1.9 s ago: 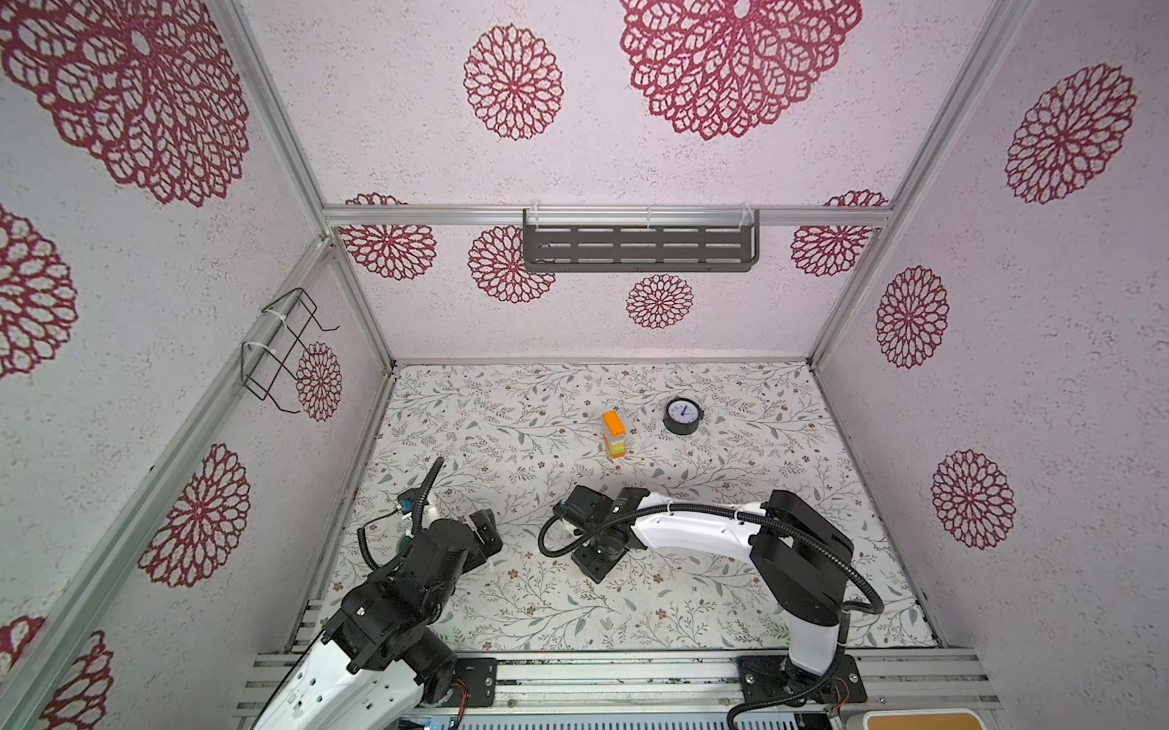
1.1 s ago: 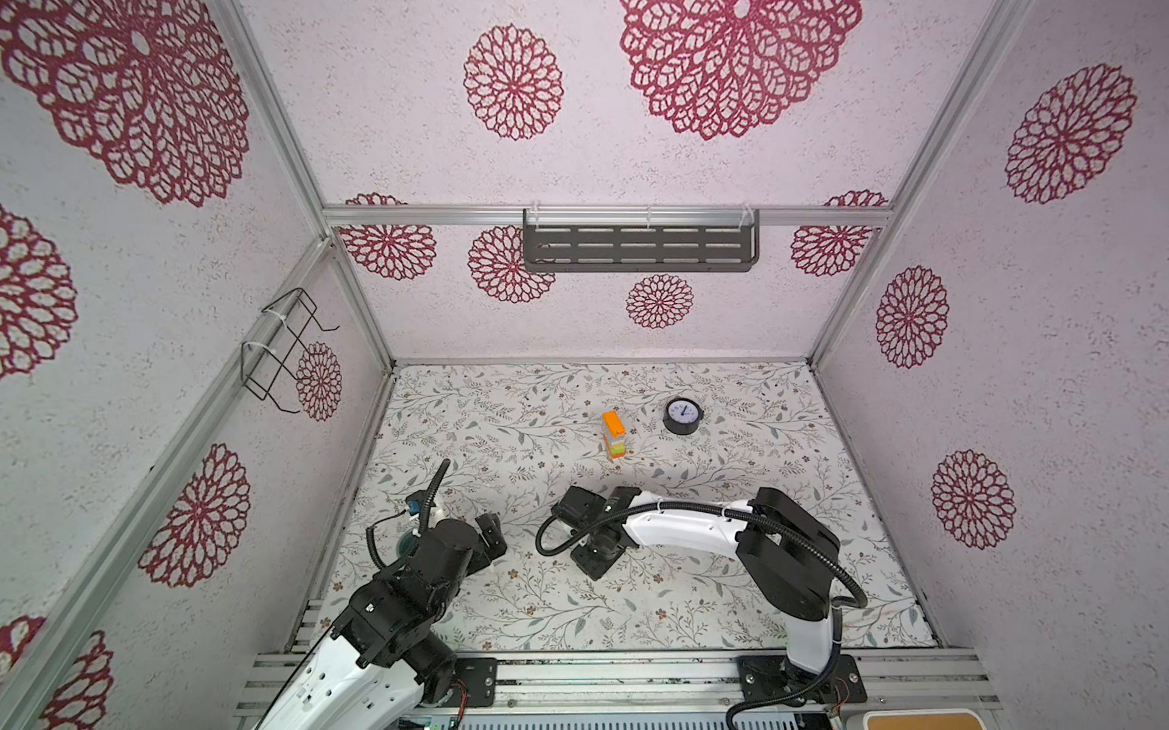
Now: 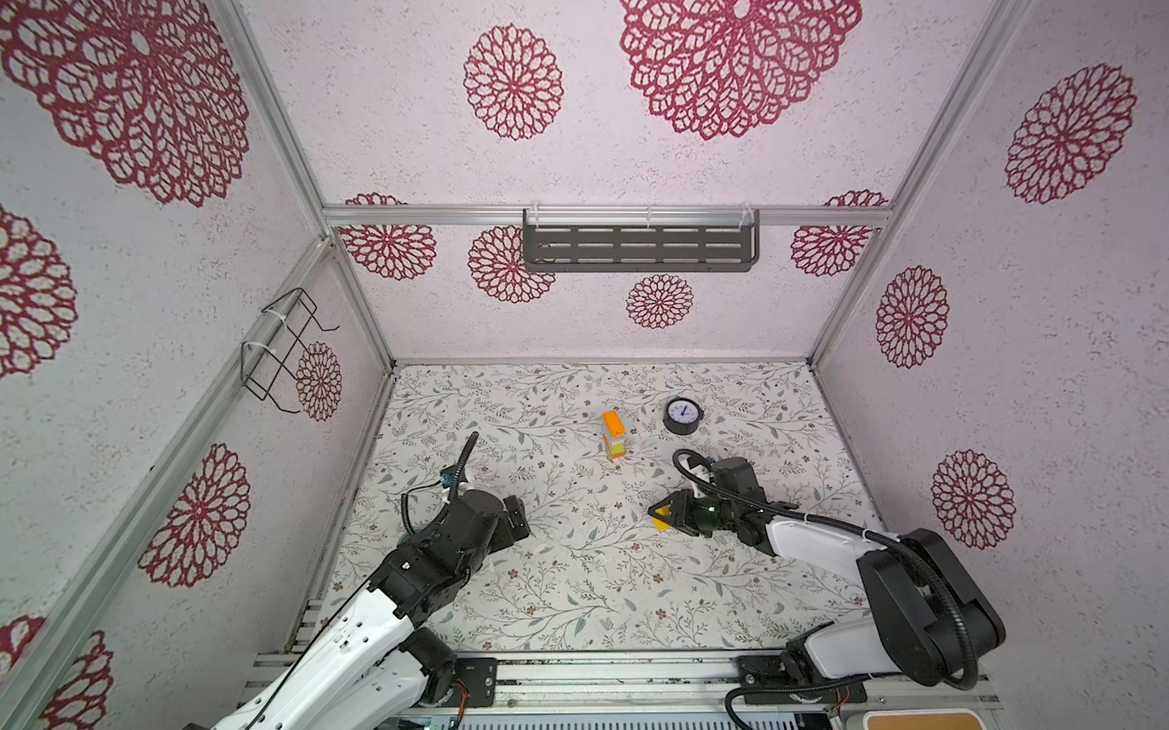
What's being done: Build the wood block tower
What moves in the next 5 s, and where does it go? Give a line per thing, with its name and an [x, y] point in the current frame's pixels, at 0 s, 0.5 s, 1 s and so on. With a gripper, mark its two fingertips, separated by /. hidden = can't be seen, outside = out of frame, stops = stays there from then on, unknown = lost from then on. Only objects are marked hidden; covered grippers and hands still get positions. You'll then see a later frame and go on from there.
yellow wood block: [661, 520] [658, 522] [654, 524] [658, 522] [659, 520] [660, 520] [660, 520] [660, 514] [655, 486] [642, 457] [626, 433]
robot's left gripper: [475, 524]/[522, 505] [478, 519]/[524, 501] [480, 519]/[526, 501] [480, 517]/[526, 499] [480, 512]/[526, 495] [503, 513]/[550, 503] [512, 518]/[558, 508] [512, 519]/[558, 510] [512, 511]/[558, 503] [516, 480]/[563, 472] [521, 468]/[567, 459]
robot's right gripper: [649, 513]/[657, 517] [648, 513]/[656, 518] [646, 513]/[657, 520] [654, 508]/[668, 515] [673, 506]/[695, 508] [655, 514]/[678, 510] [653, 522]/[673, 517] [651, 516]/[664, 513] [649, 496]/[661, 492] [635, 450]/[648, 445] [618, 428]/[630, 422]

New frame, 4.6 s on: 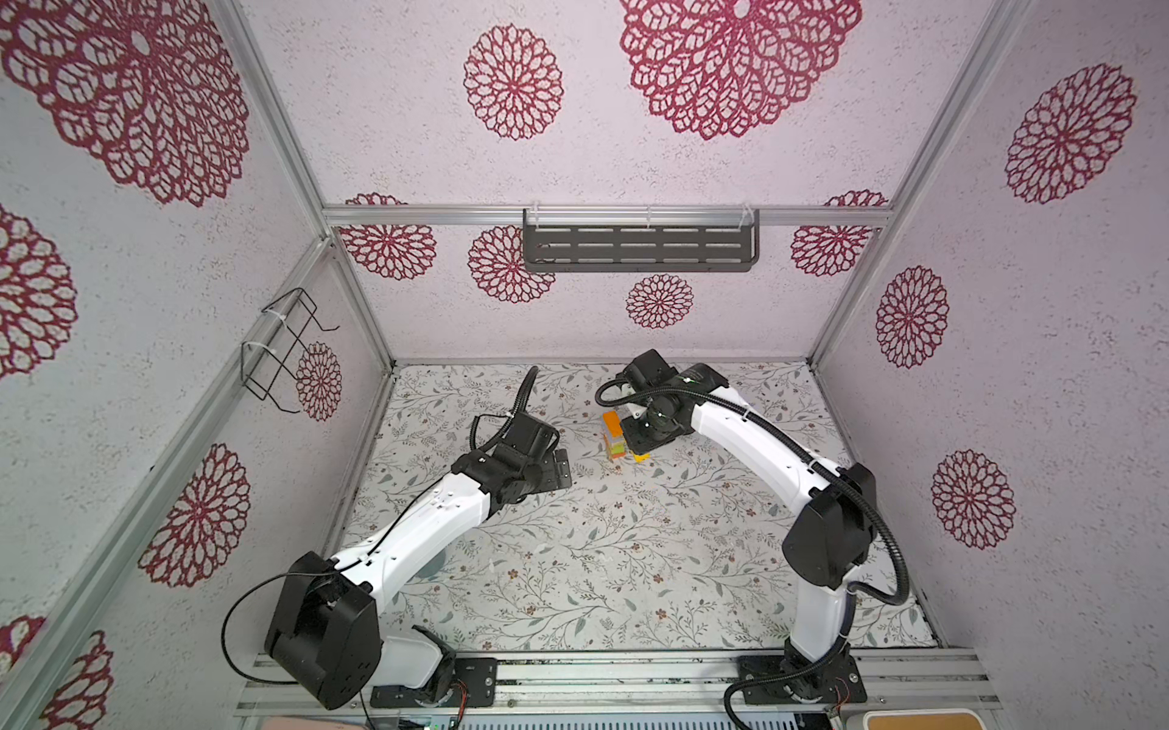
yellow wood block: [637, 451] [623, 429] [621, 420] stops
robot's left gripper: [518, 477]/[564, 468] [520, 467]/[566, 457] [522, 468]/[566, 458] [521, 468]/[566, 457] [522, 468]/[566, 457] [522, 468]/[566, 457] [522, 468]/[566, 457] [522, 468]/[565, 457] [522, 468]/[566, 457] [522, 468]/[566, 457] [517, 451]/[561, 438]
robot's right gripper: [631, 446]/[643, 441] [617, 424]/[629, 420] [616, 414]/[628, 410] [611, 416]/[622, 412] [609, 413]/[620, 409] [609, 415]/[620, 411] [610, 415]/[622, 411] [610, 415]/[623, 411] [609, 416]/[623, 412] [608, 416]/[624, 411] [612, 404]/[633, 397]

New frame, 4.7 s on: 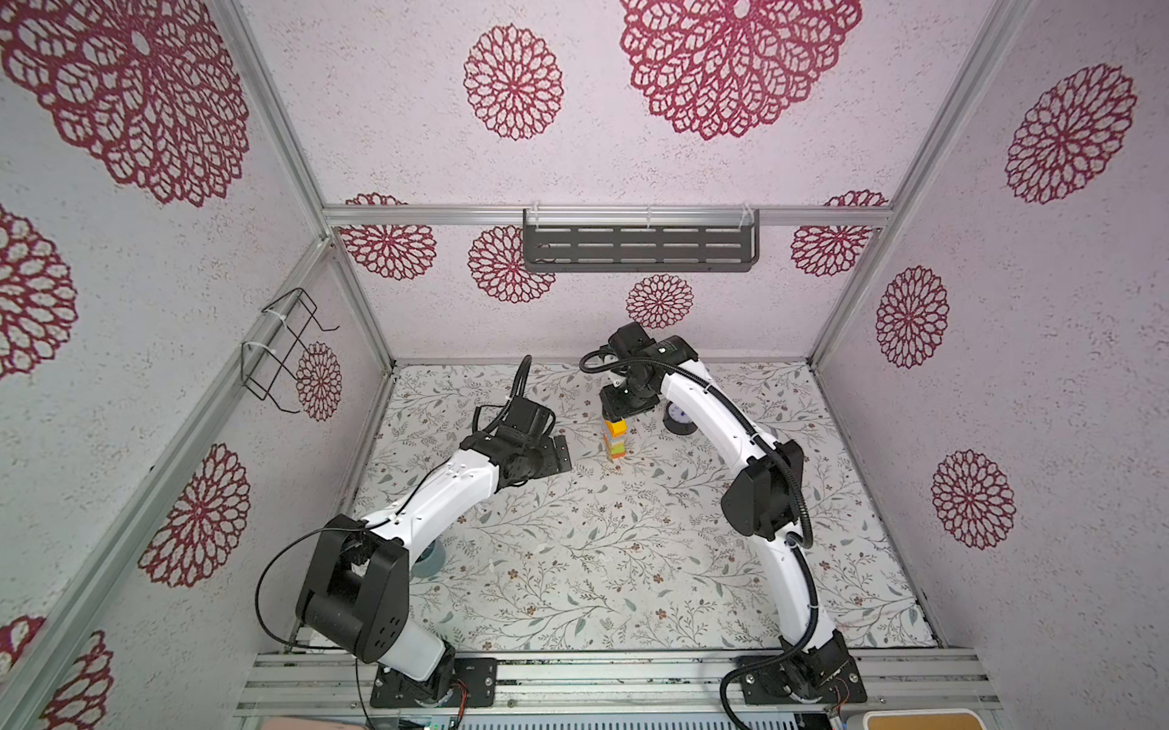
robot's left gripper: [521, 468]/[565, 457] [497, 438]/[545, 423] [416, 464]/[470, 445] [389, 492]/[440, 470] [375, 495]/[424, 475] [395, 465]/[441, 450] [388, 461]/[433, 444] stops
robot's right gripper: [606, 415]/[625, 409] [635, 394]/[662, 385] [717, 449]/[769, 447] [749, 484]/[802, 490] [753, 484]/[806, 488] [765, 475]/[816, 484] [757, 459]/[805, 465] stops

